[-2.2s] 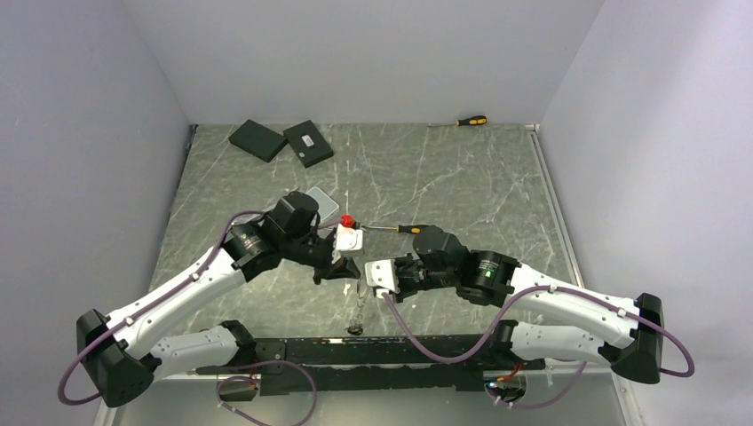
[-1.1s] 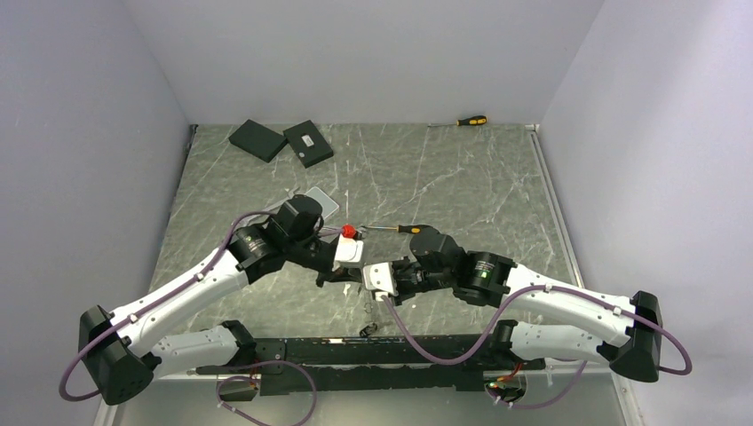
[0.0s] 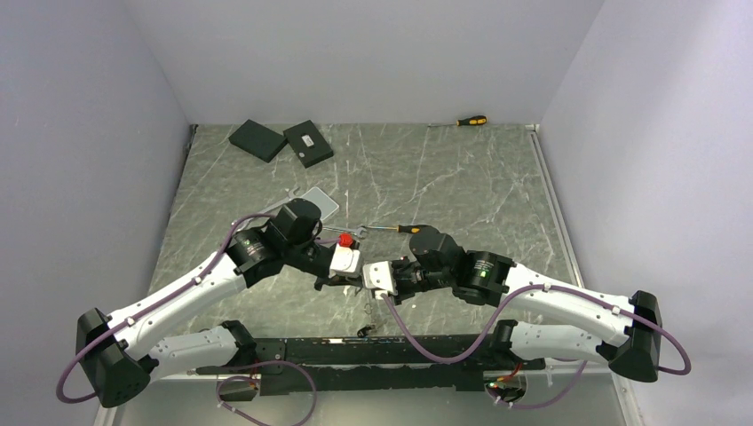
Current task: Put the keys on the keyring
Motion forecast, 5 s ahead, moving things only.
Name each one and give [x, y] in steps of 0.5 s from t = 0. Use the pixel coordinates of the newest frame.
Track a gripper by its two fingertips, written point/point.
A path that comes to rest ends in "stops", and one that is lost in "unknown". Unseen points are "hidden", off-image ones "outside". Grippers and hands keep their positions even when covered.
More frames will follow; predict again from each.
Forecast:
wire keyring with chain and blue tag: [368, 302] [369, 302] [371, 301] [373, 299] [373, 296] [374, 294] [375, 289] [375, 284] [376, 279] [377, 274] [380, 269]
black-headed key: [365, 331] [365, 331] [365, 331] [365, 330] [366, 329] [368, 328] [370, 324] [372, 319] [371, 314] [369, 308] [371, 303]
second black-headed key: hidden hidden hidden hidden [366, 276] [366, 275] [366, 273] [367, 270] [364, 279] [360, 291] [356, 302]
robot's left gripper: [365, 285]/[365, 285] [365, 286]/[365, 286] [366, 284]/[366, 284] [367, 283]/[367, 283] [367, 279]/[367, 279] [367, 278]/[367, 278] [368, 276]/[368, 276] [368, 271]/[368, 271] [367, 268]/[367, 268] [363, 271]/[363, 271] [361, 267]/[361, 268]
robot's right gripper: [370, 285]/[369, 284] [371, 285]/[371, 284] [371, 282]/[371, 282] [373, 280]/[373, 279] [373, 275]/[373, 274] [373, 273]/[373, 272] [375, 270]/[375, 270] [376, 267]/[376, 266] [376, 264]/[376, 263] [380, 257]/[380, 256] [381, 257]/[381, 256]

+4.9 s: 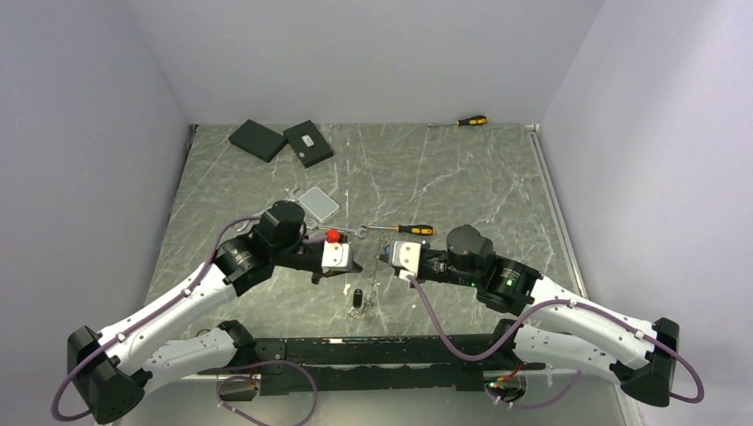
wire keyring with chain and blue tag: [378, 269] [393, 264] [400, 261] [401, 263] [402, 264] [403, 266] [396, 275] [387, 283] [380, 281] [374, 276] [369, 270]
black-headed key: [368, 304] [384, 298] [387, 293] [389, 295] [391, 296] [393, 298] [388, 303] [384, 311] [382, 310] [379, 306] [376, 301]
second black-headed key: [356, 301] [356, 304] [354, 309] [357, 310] [360, 310] [363, 311] hidden hidden [371, 241] hidden hidden
robot's left gripper: [361, 270]/[361, 270] [354, 256]/[363, 277] [353, 291]/[364, 300] [352, 302]/[360, 309] [362, 305]/[362, 305] [358, 303]/[358, 303] [350, 262]/[350, 262] [351, 235]/[351, 235] [362, 230]/[362, 230] [375, 233]/[375, 233] [376, 235]/[376, 235]
robot's right gripper: [380, 257]/[380, 256] [398, 252]/[399, 252] [409, 248]/[409, 248] [412, 246]/[412, 246] [412, 246]/[412, 246] [411, 247]/[411, 246] [405, 253]/[405, 253] [389, 269]/[389, 268] [382, 269]/[382, 268] [376, 263]/[376, 262] [376, 251]/[377, 250]

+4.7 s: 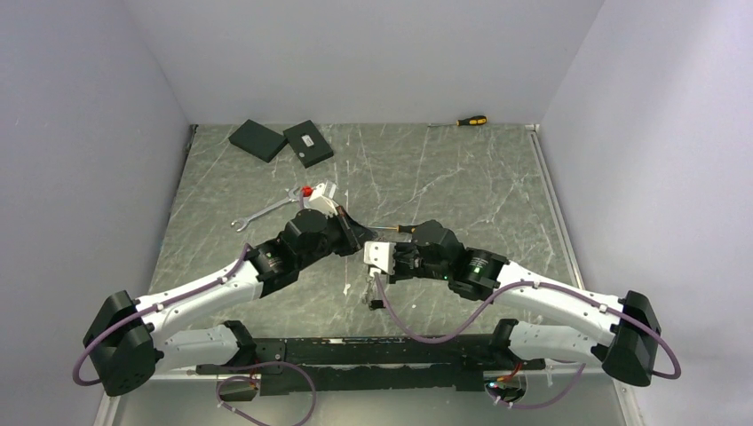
robot's right gripper: [376, 256]/[376, 256] [377, 247]/[377, 247] [377, 246]/[377, 245] [377, 245]/[377, 244] [378, 243]/[379, 242] [384, 239]/[384, 239] [382, 244]/[382, 244] [378, 249]/[378, 249] stops

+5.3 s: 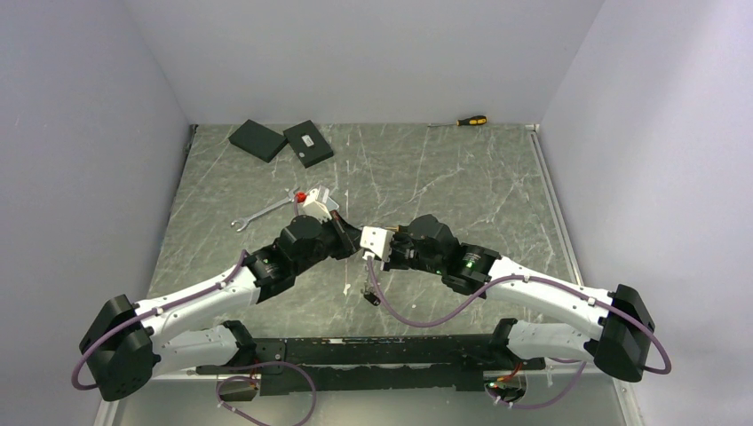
second black-headed key: hidden hidden hidden hidden hidden [373, 247] [372, 250] [370, 256] [369, 262] stops
robot's left gripper: [371, 235]/[371, 235] [372, 236]/[372, 236] [373, 237]/[373, 237] [374, 238]/[374, 238] [374, 238]/[374, 238] [374, 238]/[374, 238] [357, 235]/[364, 236] [353, 232]/[366, 247] [361, 246]/[367, 262] [367, 246]/[371, 261] [370, 249]/[372, 259]

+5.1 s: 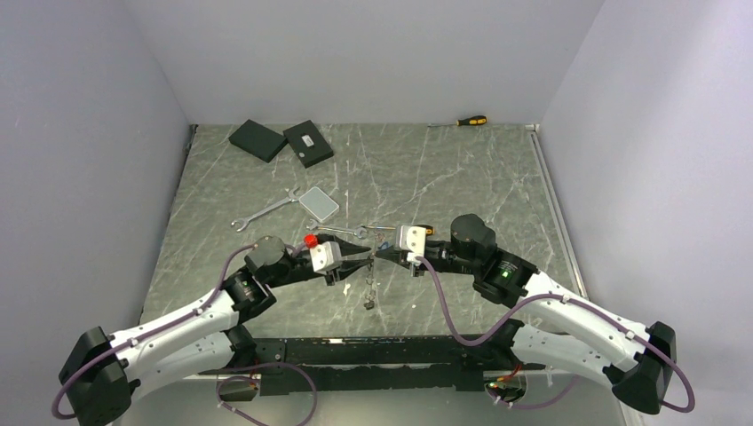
wire keyring with chain and blue tag: [375, 267] [378, 266] [375, 265] [370, 267] [362, 269] stops
second black-headed key: [371, 264] [369, 261] [366, 259] [359, 263] stops
robot's right gripper: [376, 253]/[376, 253] [376, 253]/[376, 252] [377, 255]/[378, 247] [375, 259]/[377, 245] [367, 261]/[368, 247] stops

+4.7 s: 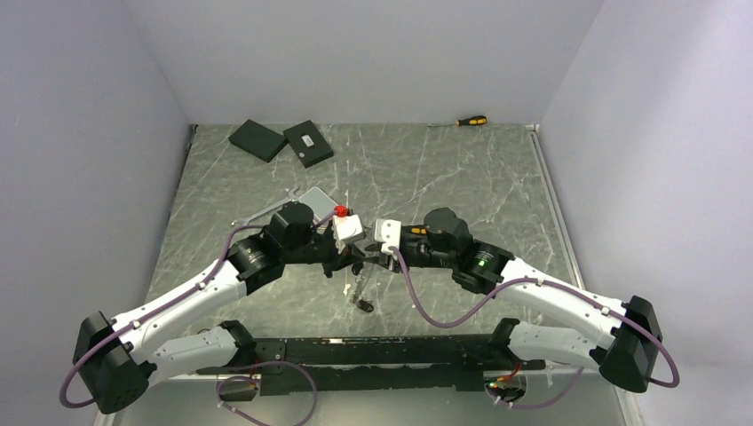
second black-headed key: [356, 268] [358, 267] [358, 267] [358, 267] [360, 266] [361, 264] [361, 262] [364, 258] [371, 254] stops
robot's left gripper: [365, 258]/[365, 258] [365, 255]/[365, 255] [366, 256]/[366, 256] [365, 256]/[365, 256] [366, 258]/[366, 258] [366, 258]/[366, 258] [366, 258]/[366, 258] [365, 257]/[365, 257] [361, 241]/[366, 263] [361, 244]/[365, 264] [367, 247]/[368, 256]

